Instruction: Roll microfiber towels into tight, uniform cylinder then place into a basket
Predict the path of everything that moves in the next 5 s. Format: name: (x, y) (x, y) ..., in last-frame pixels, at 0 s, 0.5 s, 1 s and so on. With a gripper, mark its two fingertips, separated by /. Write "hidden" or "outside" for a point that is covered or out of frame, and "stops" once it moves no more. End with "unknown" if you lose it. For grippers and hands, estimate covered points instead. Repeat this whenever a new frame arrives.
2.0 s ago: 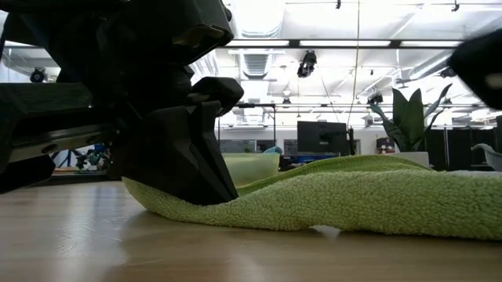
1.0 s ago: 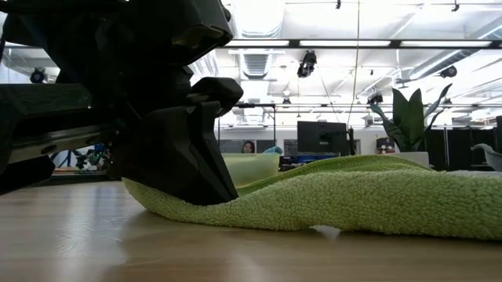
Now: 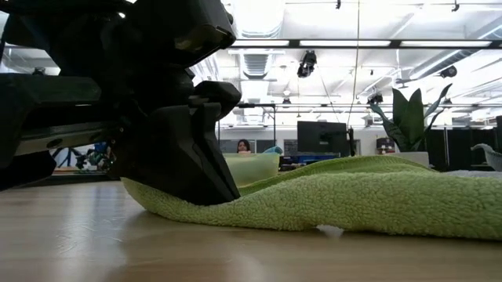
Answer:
green microfiber towel: (345, 200) (345, 200) (345, 200) (345, 200) (342, 199) (328, 199) (320, 202) (315, 192) (311, 195) (310, 196) (319, 196)
robot's left gripper: (235, 212)/(234, 213) (236, 211)/(236, 212) (236, 211)/(235, 212) (236, 211)/(235, 212) (234, 211)/(233, 211) (222, 181)/(222, 181) (220, 156)/(219, 156) (202, 98)/(201, 98) (268, 116)/(261, 123) (284, 140)/(270, 153) (273, 172)/(263, 184)
robot's right gripper: outside outside outside outside outside outside outside (498, 169)/(498, 169) outside outside outside

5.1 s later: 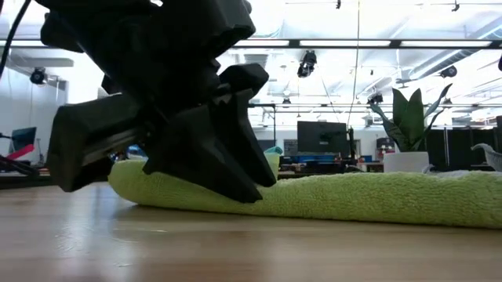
green microfiber towel: (322, 197) (322, 197) (344, 192) stops
robot's left gripper: (273, 174)/(264, 186) (281, 169)/(273, 180) (300, 198)/(295, 211) (290, 208)/(284, 221) (291, 208)/(284, 221) stops
robot's right gripper: outside outside outside outside outside outside (475, 182)/(473, 181) (428, 182)/(428, 182) outside outside outside

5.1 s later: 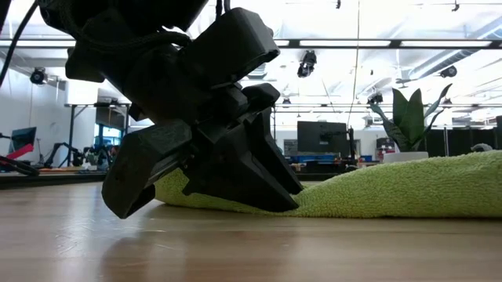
green microfiber towel: (344, 191) (344, 192) (344, 193) (344, 194) (344, 194) (344, 194) (345, 193) (347, 192) (349, 191) (358, 190) (366, 188)
robot's left gripper: (294, 206)/(288, 218) (293, 206)/(287, 219) (293, 206)/(287, 219) (293, 206)/(287, 219) (293, 207)/(287, 220) (273, 182)/(265, 193) (265, 114)/(259, 121) (266, 187)/(256, 201) (295, 163)/(291, 174) (299, 168)/(295, 178) (306, 163)/(303, 172)

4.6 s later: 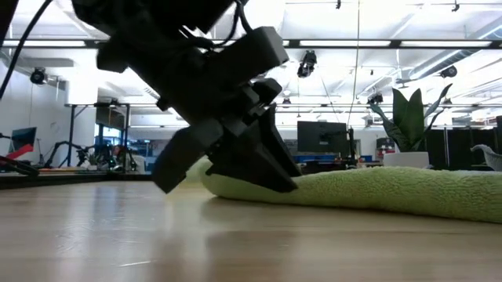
green microfiber towel: (361, 190) (367, 188) (373, 188) (382, 187) (397, 187) (400, 188) (400, 189) (395, 190) (390, 192) (384, 193) (378, 194)
robot's left gripper: (299, 169)/(296, 178) (306, 164)/(303, 173) (307, 166)/(306, 169) (314, 164)/(314, 164) (326, 170)/(326, 170) (340, 188)/(340, 188) (340, 193)/(340, 193) (344, 197)/(344, 197) (348, 198)/(348, 198) (353, 193)/(353, 193) (336, 192)/(336, 192)
robot's right gripper: outside outside outside outside outside outside outside outside (429, 119)/(409, 130) (438, 209)/(406, 203) (444, 224)/(414, 219)

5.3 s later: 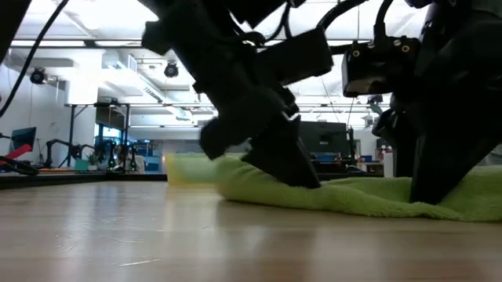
green microfiber towel: (375, 194) (340, 185) (268, 152) (209, 110) (203, 108) (230, 144) (236, 158) stops
robot's left gripper: (319, 185)/(319, 185) (237, 99)/(237, 99) (157, 52)/(157, 52) (162, 34)/(162, 34) (160, 24)/(160, 24) (158, 11)/(158, 11) (158, 12)/(158, 12) (159, 14)/(159, 14) (162, 18)/(162, 18) stops
robot's right gripper: (445, 239)/(423, 230) (412, 202)/(412, 202) (288, 147)/(288, 147) (220, 83)/(220, 83) (195, 86)/(195, 86) (247, 141)/(247, 141) (260, 162)/(260, 162) (255, 146)/(257, 149) (231, 112)/(234, 116) (259, 132)/(261, 135) (297, 106)/(299, 110)

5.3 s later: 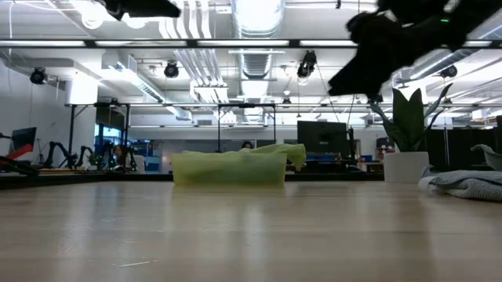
robot's left gripper: (180, 11)/(180, 11) (244, 2)/(244, 2) outside outside outside stops
robot's right gripper: (328, 86)/(327, 94) (367, 88)/(361, 97) (338, 82)/(336, 89) (365, 112)/(365, 113) (391, 138)/(391, 137) (424, 155)/(422, 153) (427, 162)/(424, 155) (437, 169)/(426, 158) (431, 171)/(424, 162) (431, 187)/(422, 175) (423, 180)/(419, 174)

